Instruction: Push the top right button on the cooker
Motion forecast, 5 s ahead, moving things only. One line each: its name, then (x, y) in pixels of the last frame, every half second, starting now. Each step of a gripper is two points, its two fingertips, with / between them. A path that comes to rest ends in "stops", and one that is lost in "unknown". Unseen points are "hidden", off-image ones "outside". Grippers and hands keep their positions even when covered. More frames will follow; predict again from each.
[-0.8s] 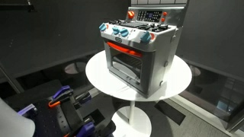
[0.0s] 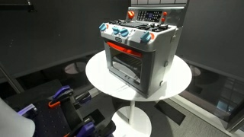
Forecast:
black robot gripper: outside outside outside outside outside (163, 2)/(183, 3) (162, 8)/(181, 9) (161, 11)/(179, 12) (161, 12)/(179, 14) (162, 13)/(179, 15) (162, 14)/(179, 15)

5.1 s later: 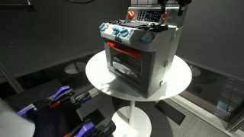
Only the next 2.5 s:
black robot gripper: (162, 14)/(180, 16) (163, 14)/(180, 16) (158, 14)/(177, 15) (154, 11)/(173, 12) (147, 7)/(167, 7) (143, 4)/(163, 4)

